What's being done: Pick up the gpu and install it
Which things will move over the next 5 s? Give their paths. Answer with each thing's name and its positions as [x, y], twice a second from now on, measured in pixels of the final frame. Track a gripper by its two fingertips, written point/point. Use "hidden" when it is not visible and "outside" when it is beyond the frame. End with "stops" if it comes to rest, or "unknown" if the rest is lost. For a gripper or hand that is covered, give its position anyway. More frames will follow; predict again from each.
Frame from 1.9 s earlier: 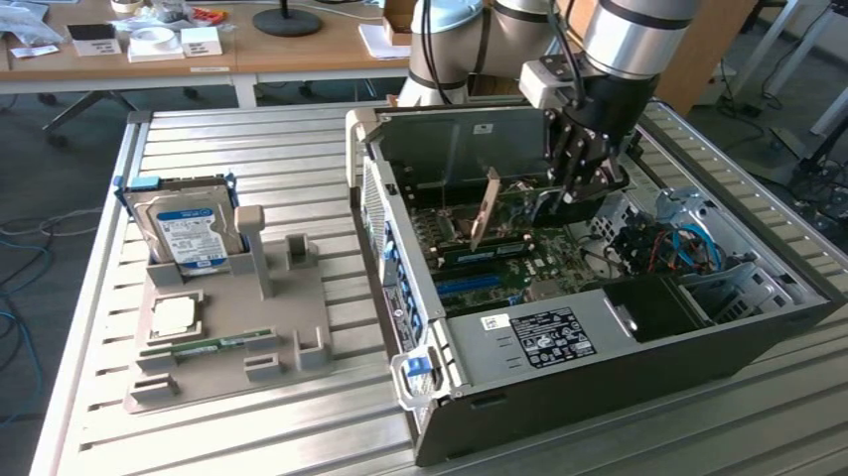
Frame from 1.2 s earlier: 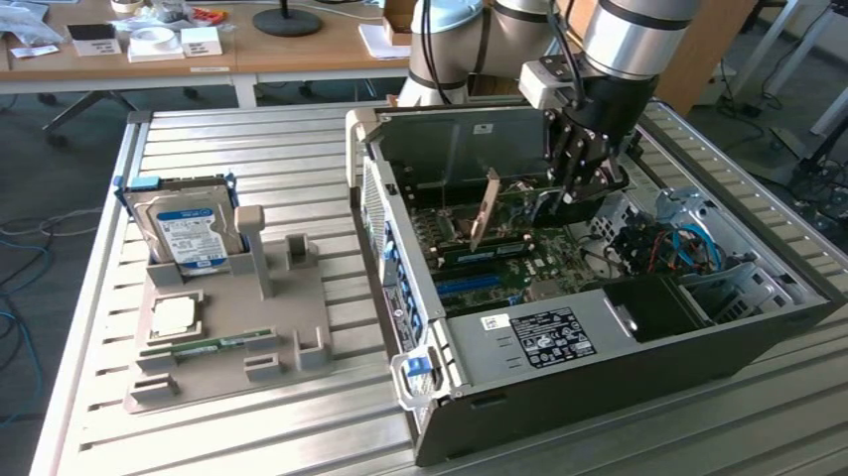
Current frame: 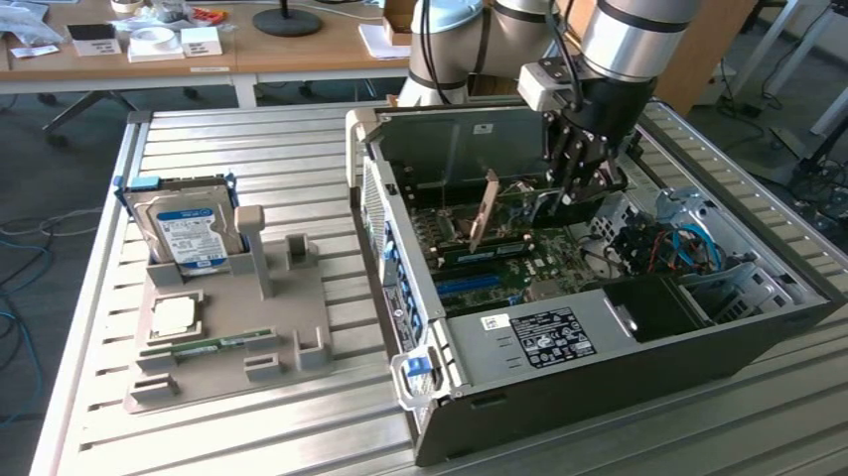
graphics card with metal bracket: [535, 209] [532, 212] [529, 215] [526, 219] [525, 221] [524, 222] stops
gripper: [552, 201]/[558, 211] [549, 203]/[556, 213] [546, 206]/[552, 217] [543, 208]/[550, 219] [542, 209]/[549, 219] [541, 211]/[547, 221] stops

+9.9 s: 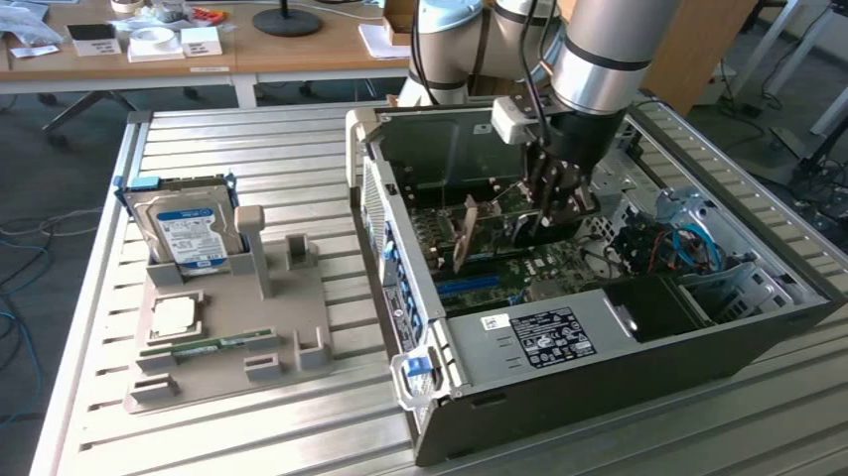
graphics card with metal bracket: [515, 231] [513, 232] [511, 232] [508, 233] [506, 234] [504, 235] [502, 237] [500, 238] stops
gripper: [533, 221]/[539, 231] [532, 222]/[538, 233] [530, 223]/[536, 234] [528, 224]/[534, 234] [523, 226]/[529, 237] [520, 229]/[526, 239] [518, 231]/[523, 242] stops

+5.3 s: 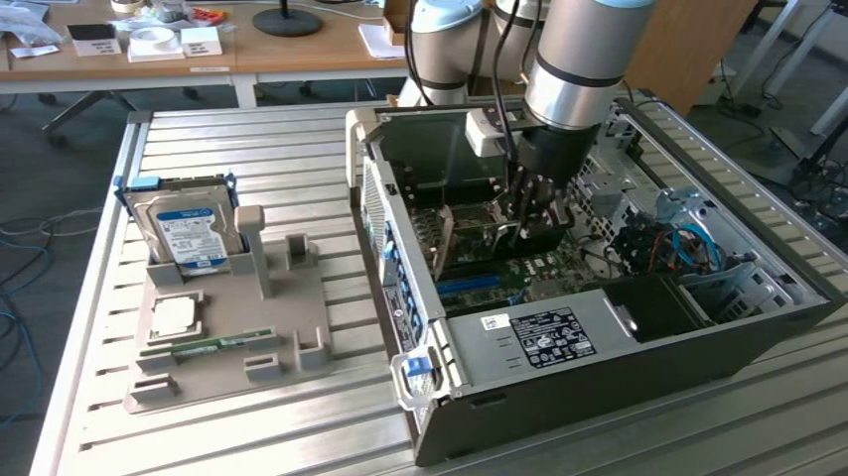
graphics card with metal bracket: [494, 239] [492, 239] [490, 239] [489, 240] [488, 241] [486, 241] [485, 242] [483, 245] [481, 248] stops
gripper: [514, 232]/[519, 243] [511, 233]/[516, 243] [510, 233]/[516, 243] [510, 233]/[515, 243] [510, 233]/[515, 243] [509, 233]/[514, 244] [505, 235]/[511, 246] [503, 239]/[508, 249] [500, 242]/[506, 253] stops

